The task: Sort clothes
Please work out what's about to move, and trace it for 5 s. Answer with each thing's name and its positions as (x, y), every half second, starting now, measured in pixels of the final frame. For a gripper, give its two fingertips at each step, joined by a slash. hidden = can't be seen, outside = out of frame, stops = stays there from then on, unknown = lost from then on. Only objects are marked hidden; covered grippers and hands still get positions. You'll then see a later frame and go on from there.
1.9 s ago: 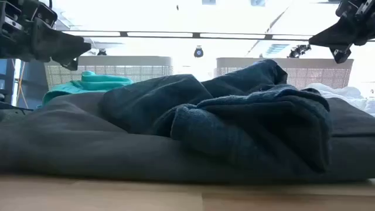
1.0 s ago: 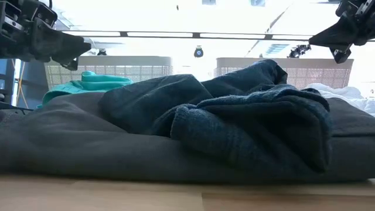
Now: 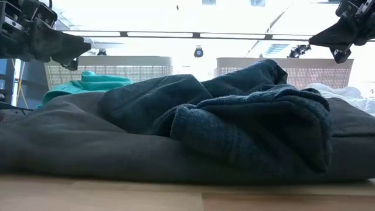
white garment: (345, 107) (345, 107) (345, 107) (345, 107) (343, 105) (339, 102) (336, 99) (287, 53) (251, 19) hidden hidden
robot's right gripper: (310, 42)/(310, 42) (306, 28)/(306, 28) outside (285, 7)/(285, 7) (317, 49)/(321, 52) (302, 118)/(323, 118) (303, 127)/(304, 127) outside outside (265, 54)/(267, 54) (265, 26)/(277, 30)

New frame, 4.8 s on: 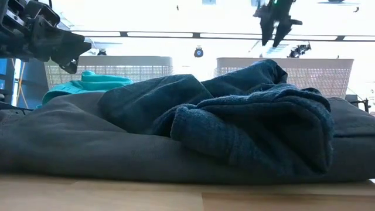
light gray garment: hidden hidden hidden hidden (341, 81) (278, 49) (257, 50) (264, 74) (268, 88) stops
robot's left gripper: (90, 46)/(84, 40) (90, 46)/(84, 41) (91, 39)/(85, 32) (94, 28)/(90, 18) (95, 27)/(91, 17) (96, 29)/(93, 19) (98, 33)/(95, 24) (98, 33)/(95, 24) (98, 36)/(96, 28) (96, 30)/(96, 28) outside
robot's right gripper: (266, 47)/(276, 49) outside outside outside (324, 59)/(324, 60) outside outside (249, 39)/(253, 41) (264, 45)/(272, 45) outside/(257, 5) (293, 27)/(289, 40)

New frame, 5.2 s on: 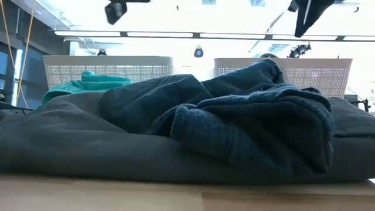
dark blue denim garment: (227, 114) (227, 114) (227, 116) (210, 103) (169, 67) (128, 30) hidden hidden hidden hidden hidden
dark gray pants: (187, 142) (187, 142) (187, 142) (187, 142) (187, 142) (187, 142) (187, 142) (187, 142) (186, 139) (180, 123) (175, 107)
mint green shorts: (94, 107) (94, 107) (94, 107) (94, 107) (94, 107) (94, 107) (94, 107) (94, 107) (93, 107) (89, 106) (85, 106)
robot's left gripper: outside (236, 22)/(241, 6) (226, 118)/(236, 116) (229, 67)/(230, 67) outside (136, 10)/(136, 10) (119, 55)/(125, 55) (150, 18)/(148, 10) (229, 45)/(238, 27) (232, 137)/(245, 134) (219, 155)/(220, 155)
robot's right gripper: (305, 26)/(297, 37) (306, 4)/(299, 15) outside/(300, 11) (296, 1)/(293, 9) outside/(286, 1) outside outside outside outside/(280, 0) outside outside/(283, 1)

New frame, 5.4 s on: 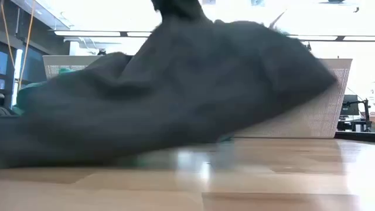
dark gray pants: (170, 95) (145, 9) (119, 50) hidden hidden hidden hidden hidden hidden hidden hidden
mint green shorts: (82, 105) (84, 108) (84, 108) (84, 108) (84, 108) (84, 108) (83, 111) (95, 114) (129, 99) (168, 67) (207, 35)
small teal blue garment: (199, 132) (199, 132) (199, 132) (199, 132) (199, 132) (199, 132) (199, 132) (200, 132) (206, 133) (218, 133) (230, 133)
black Puma garment: (14, 132) (16, 134) (16, 134) (16, 134) (16, 134) (16, 134) (16, 134) (18, 133) (21, 133) stops
robot's left gripper: (210, 27)/(210, 27) outside (143, 10)/(143, 10) (129, 56)/(134, 56) (140, 28)/(144, 25) outside (95, 71)/(104, 69) (96, 134)/(101, 135) (158, 43)/(158, 43) outside outside
robot's right gripper: outside outside outside outside outside (249, 4)/(252, 12) (247, 7)/(246, 15) outside/(242, 6) outside/(208, 7) (187, 12)/(183, 37) outside

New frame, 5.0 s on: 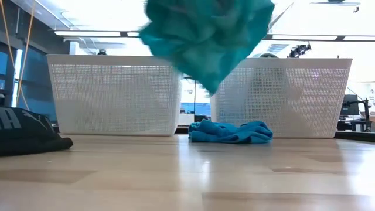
small teal blue garment: (230, 133) (230, 133) (230, 133) (230, 133) (230, 133) (230, 133) (233, 132) (230, 116) (224, 18) (261, 64) hidden
robot's right gripper: outside (248, 43)/(248, 43) (272, 107)/(276, 107) (272, 58)/(282, 58) (256, 6)/(256, 20) (235, 64)/(234, 74) (224, 143)/(226, 141) (222, 101)/(222, 101) outside (254, 40)/(254, 40) (269, 95)/(276, 97)

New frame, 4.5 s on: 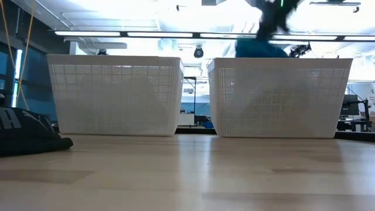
black Puma garment: (23, 133) (23, 133) (23, 133) (28, 136) (52, 130) (169, 47) (142, 30) hidden hidden hidden hidden
robot's left gripper: outside outside outside outside (16, 140)/(14, 140) outside outside (142, 28)/(144, 28) (138, 16)/(143, 10) (68, 8)/outside outside
robot's right gripper: (254, 40)/(254, 40) (269, 95)/(276, 97) (259, 18)/(266, 23) (253, 3)/(258, 13) outside outside outside outside outside outside outside

